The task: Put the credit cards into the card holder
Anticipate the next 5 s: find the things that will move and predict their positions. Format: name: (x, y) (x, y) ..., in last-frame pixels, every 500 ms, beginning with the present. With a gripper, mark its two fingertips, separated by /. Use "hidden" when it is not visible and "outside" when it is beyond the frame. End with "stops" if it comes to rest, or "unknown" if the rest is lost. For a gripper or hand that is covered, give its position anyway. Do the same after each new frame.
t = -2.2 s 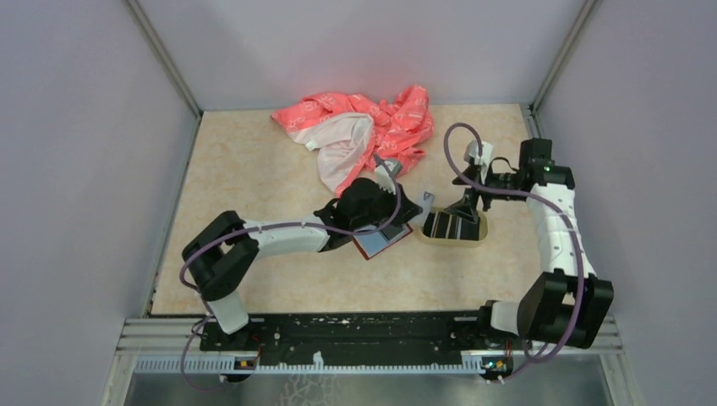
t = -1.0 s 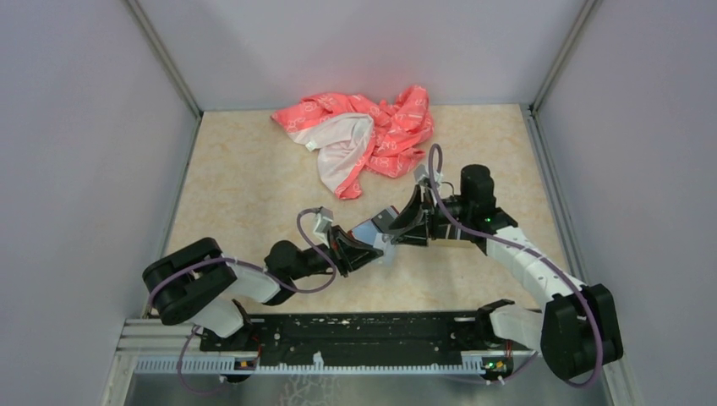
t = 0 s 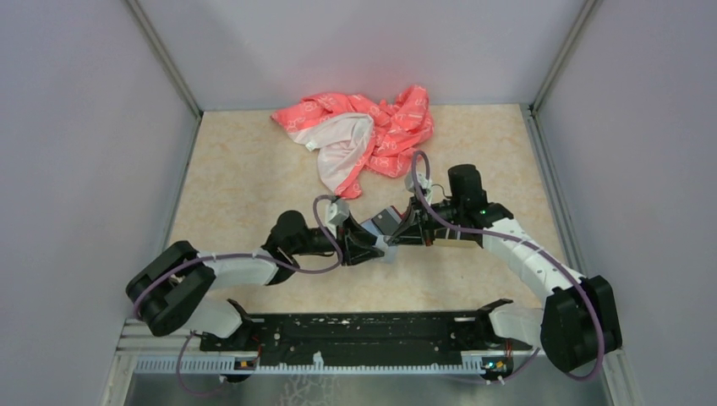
silver credit card: (385, 248) (383, 251) (383, 245) (390, 230) (396, 221) (396, 222) (387, 223) (386, 221) stops
robot's left gripper: (383, 244)/(384, 253) (380, 255)/(380, 255) (380, 250)/(381, 253) (351, 253)/(359, 254) (379, 245)/(383, 244) (369, 250)/(374, 249) (359, 242)/(364, 243) (336, 231)/(353, 234) (348, 233)/(355, 234) (359, 234)/(363, 235) (358, 236)/(359, 236)
robot's right gripper: (387, 241)/(387, 241) (388, 242)/(387, 235) (385, 242)/(385, 242) (395, 219)/(395, 219) (401, 213)/(401, 213) (401, 214)/(401, 214) (391, 214)/(391, 214) stops

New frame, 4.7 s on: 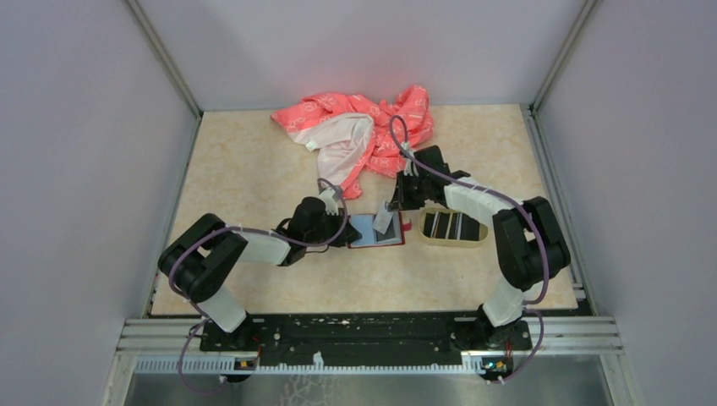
silver credit card: (383, 218) (382, 221) (379, 226) (376, 229) (374, 229) (372, 229) (370, 230) (369, 230) (367, 230) (364, 231) hidden
robot's left gripper: (359, 235)/(361, 235) (358, 237)/(358, 237) (358, 237)/(358, 237) (358, 237)/(358, 237) (358, 236)/(358, 236) (358, 234)/(358, 234) (358, 233)/(358, 233) (357, 232)/(357, 232) (357, 232)/(357, 232) (361, 230)/(365, 231) (394, 222)/(399, 224)
robot's right gripper: (390, 209)/(390, 209) (388, 212)/(388, 212) (385, 220)/(385, 220) (381, 223)/(381, 223) (379, 222)/(379, 222) (378, 222)/(378, 222) (379, 223)/(379, 223) (378, 223)/(378, 223) (375, 223)/(376, 223) stops

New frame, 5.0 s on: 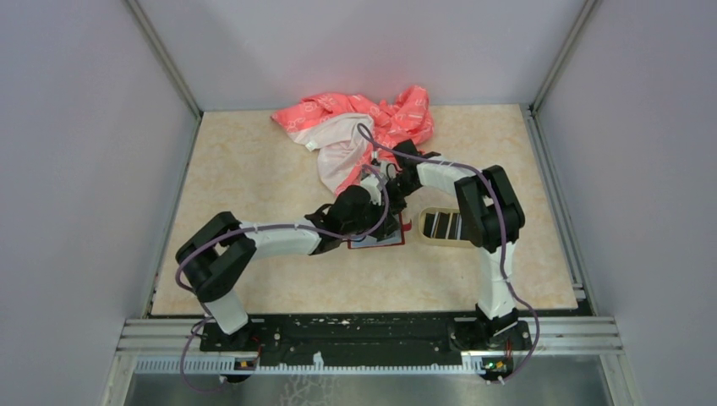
robot's left gripper: (393, 222)/(398, 224) (382, 225)/(386, 226) (378, 222)/(383, 222) (364, 221)/(371, 221) (339, 218)/(361, 224) (333, 243)/(348, 241) (345, 235)/(357, 231) (353, 237)/(358, 234) (362, 232)/(365, 229) (365, 228)/(368, 226) (371, 226)/(375, 225)
robot's right gripper: (372, 222)/(375, 222) (371, 222)/(376, 221) (375, 215)/(382, 214) (389, 207)/(396, 204) (389, 225)/(389, 219) (395, 232)/(396, 228) (400, 232)/(401, 228) (399, 232)/(401, 228) (399, 232)/(400, 229) (392, 234)/(393, 231) (392, 226)/(395, 221)

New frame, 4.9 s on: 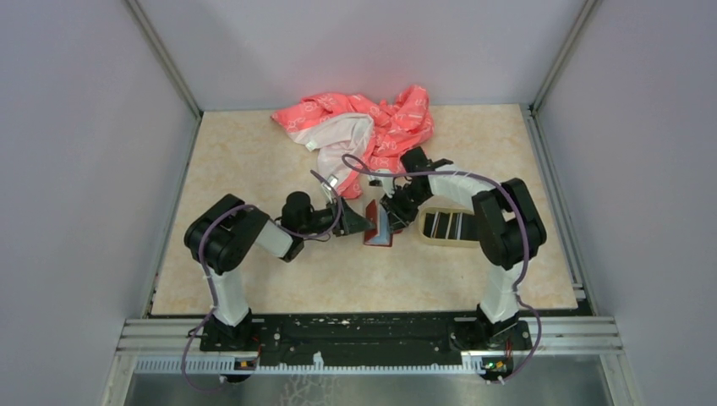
robot's right gripper: (391, 230)/(393, 226) (393, 211)/(395, 206) (384, 220)/(385, 219) (383, 217)/(384, 216) (394, 214)/(399, 207) (404, 226)/(410, 220) (402, 214)/(402, 214) (384, 205)/(385, 203) (386, 198)/(391, 192) (388, 210)/(389, 208) (391, 214)/(389, 198)

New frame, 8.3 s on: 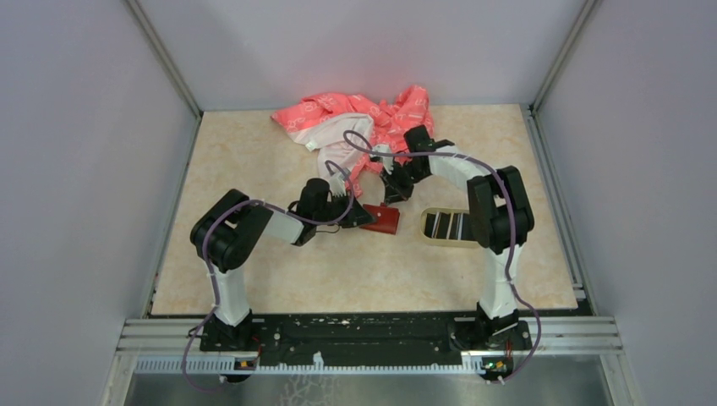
robot's right gripper: (385, 203)/(385, 203) (382, 199)/(382, 199) (379, 210)/(379, 210) (380, 212)/(380, 212) (379, 210)/(383, 203) (378, 192)/(381, 184) (383, 205)/(386, 197) (383, 203)/(385, 199) (383, 200)/(383, 200) (383, 207)/(383, 207) (380, 211)/(380, 211)

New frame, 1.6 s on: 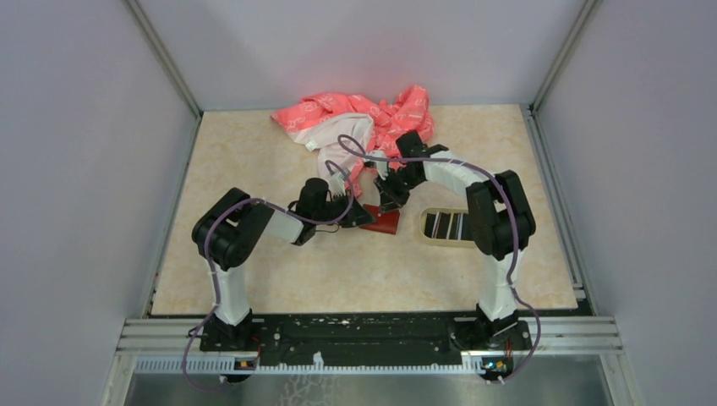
robot's right gripper: (381, 212)/(381, 211) (380, 208)/(383, 200) (379, 197)/(382, 188) (383, 205)/(386, 199) (383, 203)/(385, 200) (383, 200)/(383, 200) (382, 211)/(382, 211) (380, 211)/(380, 211) (378, 214)/(378, 214) (378, 204)/(381, 194) (377, 209)/(379, 188)

